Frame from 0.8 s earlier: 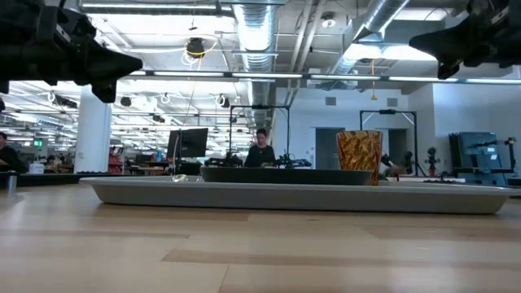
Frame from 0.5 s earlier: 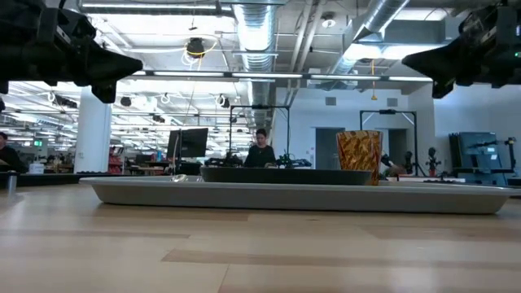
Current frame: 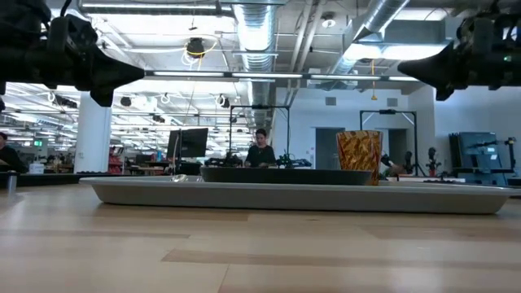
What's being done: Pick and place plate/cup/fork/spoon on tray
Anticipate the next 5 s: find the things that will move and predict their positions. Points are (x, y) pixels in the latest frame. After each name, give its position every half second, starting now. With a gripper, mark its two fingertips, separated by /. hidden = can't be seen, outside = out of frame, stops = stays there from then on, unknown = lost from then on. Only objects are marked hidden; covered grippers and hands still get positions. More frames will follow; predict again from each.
robot's right gripper: (399, 68)/(399, 68) (398, 73)/(398, 73) (397, 76)/(397, 77) (396, 91)/(396, 92) stops

